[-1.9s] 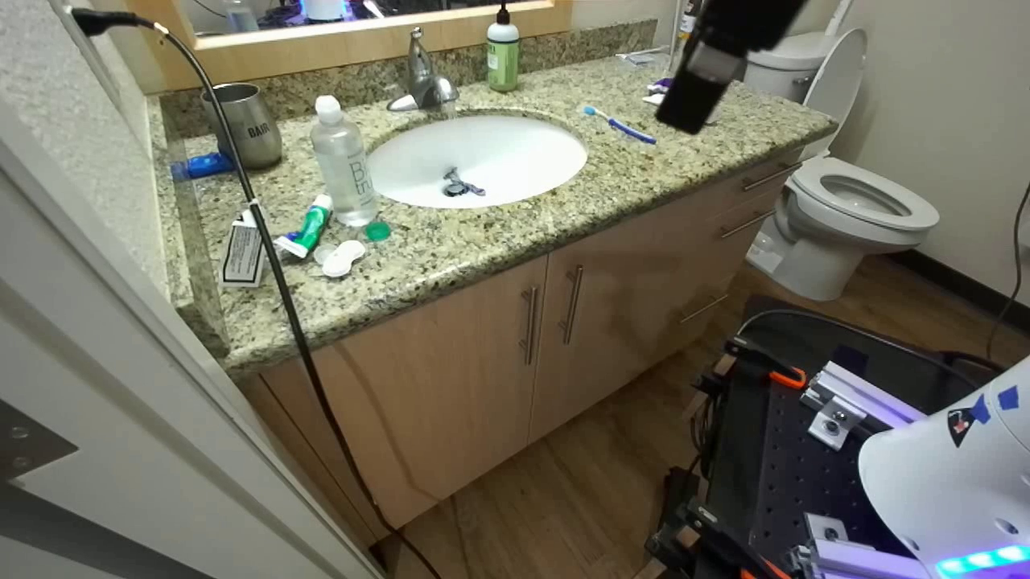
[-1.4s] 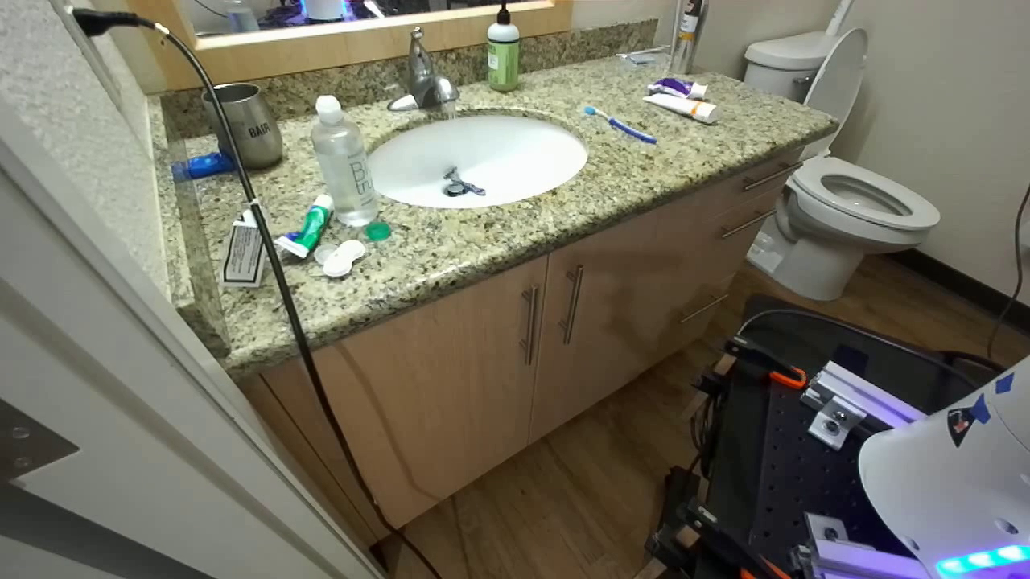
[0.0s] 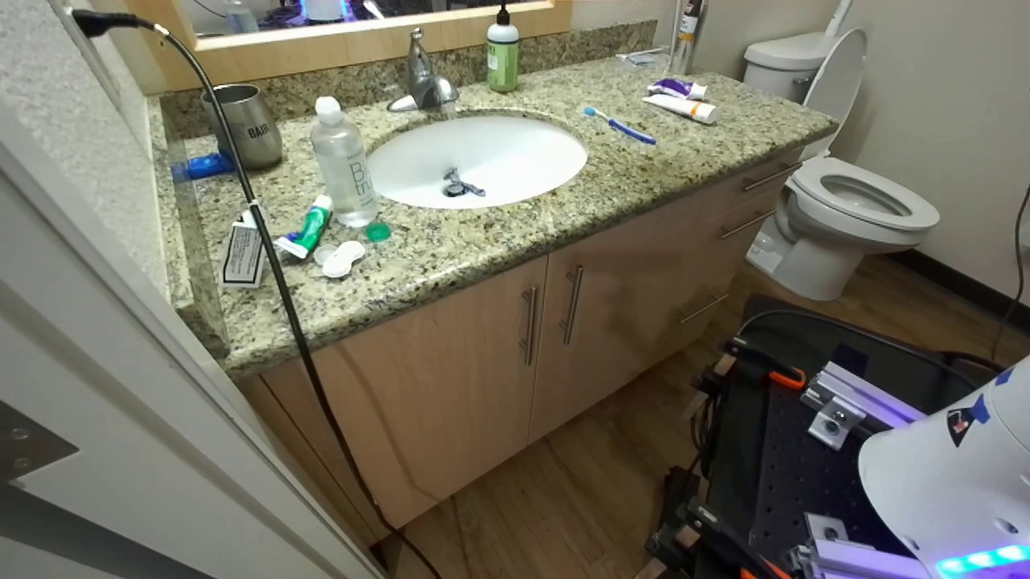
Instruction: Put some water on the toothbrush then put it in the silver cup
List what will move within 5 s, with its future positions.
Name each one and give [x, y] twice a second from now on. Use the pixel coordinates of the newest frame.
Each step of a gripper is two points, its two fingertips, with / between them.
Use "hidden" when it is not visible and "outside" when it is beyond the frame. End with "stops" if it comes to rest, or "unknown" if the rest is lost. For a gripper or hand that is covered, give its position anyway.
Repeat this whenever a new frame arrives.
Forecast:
gripper: outside [649, 27]/[605, 48] [640, 33]/[601, 54] [627, 76]/[598, 91] [634, 86]/[605, 103] [656, 97]/[618, 113] [651, 111]/[615, 125] [658, 108]/[627, 119] [688, 99]/[658, 109] [639, 92]/[611, 107] [636, 101]/[607, 117]

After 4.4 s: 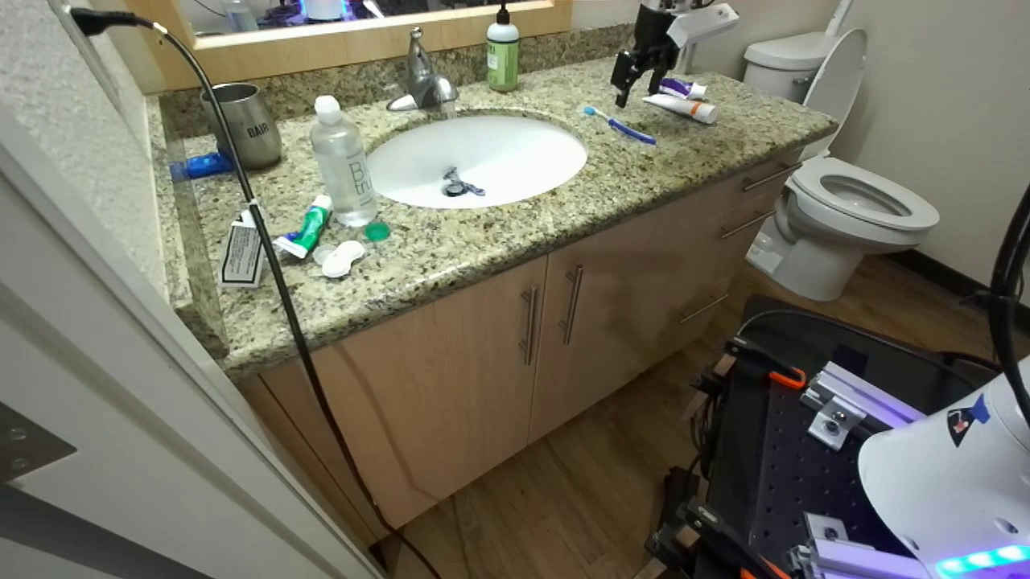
blue and white toothbrush: [620, 125] [620, 125] [620, 125] [620, 125] [620, 125] [620, 125] [618, 126] [615, 127] [603, 124] [575, 123] [554, 126]
gripper: [654, 92]/[625, 105] [632, 97]/[604, 113] [642, 106]/[613, 122] [642, 113]/[613, 128] [645, 121]/[616, 136] [647, 122]/[618, 137] [636, 130]/[619, 137] [626, 133]/[623, 135] [619, 130]/[616, 132] [589, 128]/[586, 130] [569, 132]/[567, 135]

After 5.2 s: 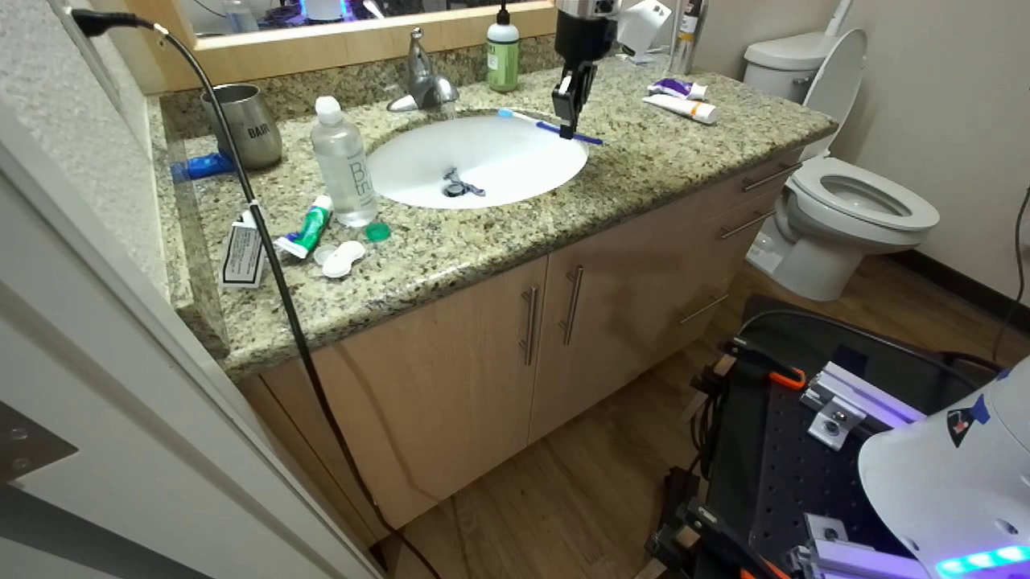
blue and white toothbrush: [550, 127] [549, 130] [509, 140] [486, 121] [487, 125] [488, 129] [490, 131] [491, 128] [493, 125] [495, 130] [497, 138]
gripper: [569, 133]/[567, 136] [568, 135]/[566, 137] [522, 148]/[518, 150] [502, 129]/[498, 131] [509, 136]/[505, 138] [507, 138]/[503, 140] [503, 140]/[499, 142] [490, 138]/[486, 140] [504, 132]/[500, 134] [509, 136]/[505, 138] [510, 145]/[507, 147]

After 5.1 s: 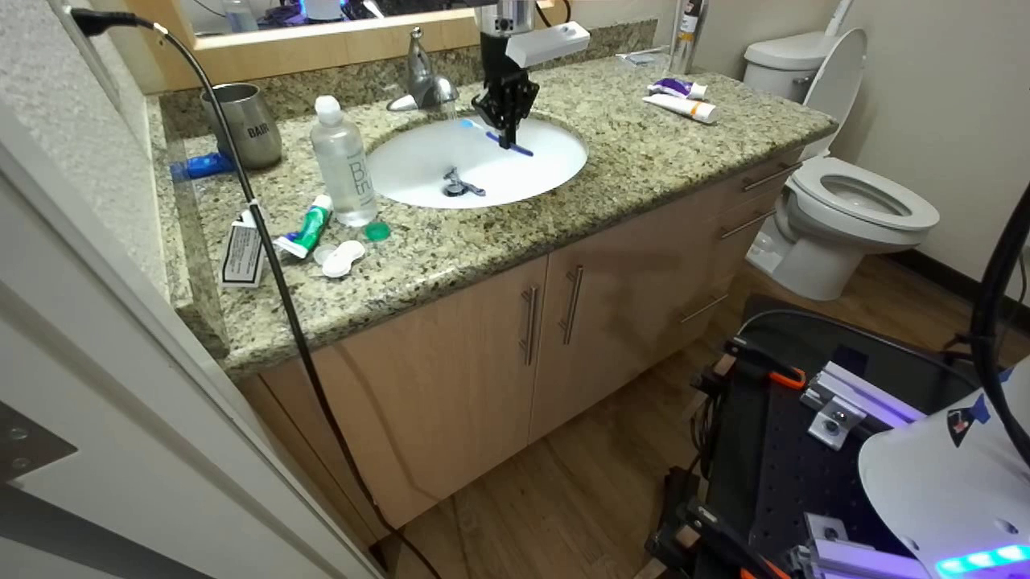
blue and white toothbrush: [497, 138] [497, 138] [496, 137] [485, 134] [489, 132] [485, 95] [481, 63] hidden hidden hidden hidden
gripper: [510, 145]/[507, 147] [510, 145]/[507, 147] [508, 143]/[504, 145] [498, 140]/[494, 142] [505, 144]/[501, 146] [524, 128]/[522, 130] [499, 60]/[498, 63] [432, 67]/[430, 71] outside outside outside

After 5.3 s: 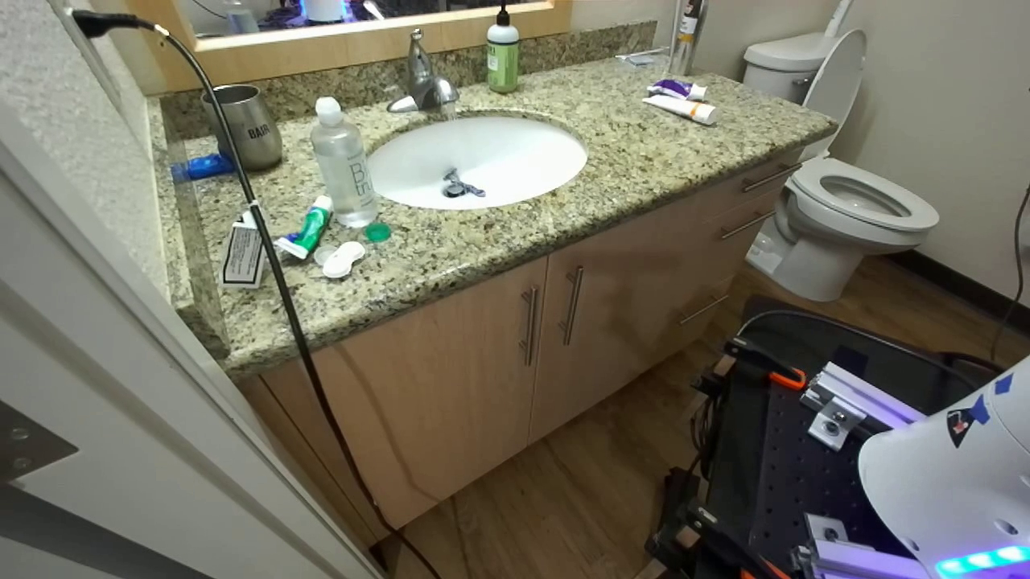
gripper: outside outside outside outside outside outside outside [255, 11]/[249, 13] [215, 2]/[208, 4] [215, 9]/[208, 11] [195, 9]/[187, 11]

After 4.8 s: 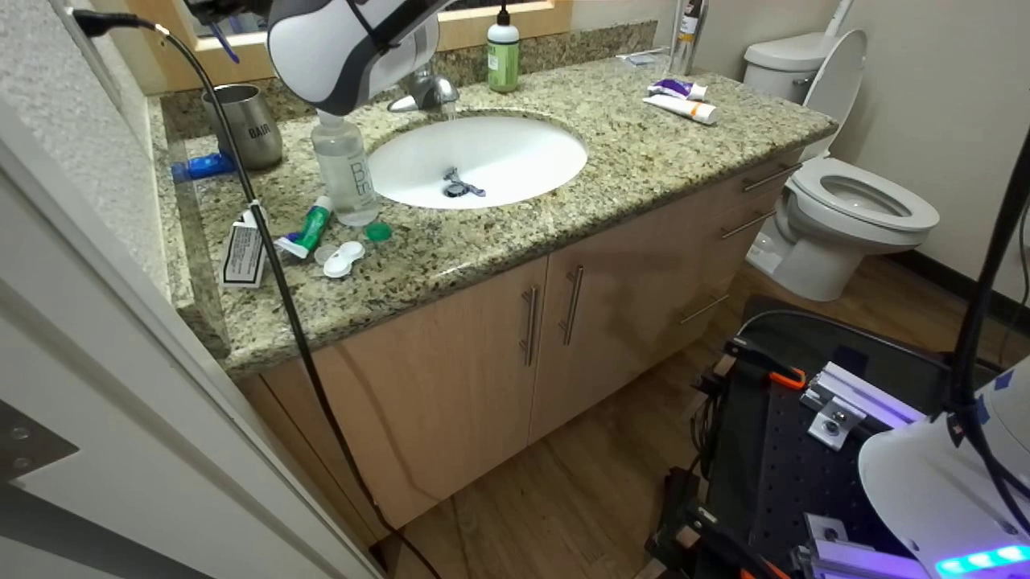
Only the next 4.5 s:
blue and white toothbrush: [214, 27] [203, 22] [193, 17] [201, 14] [212, 11] [201, 9] [189, 7] [183, 19] [199, 87] [215, 156]
gripper: [207, 12]/[200, 14] [183, 3]/[176, 5] outside outside outside/[157, 3] [225, 13]/[163, 27] [218, 16]/[155, 29] outside outside outside

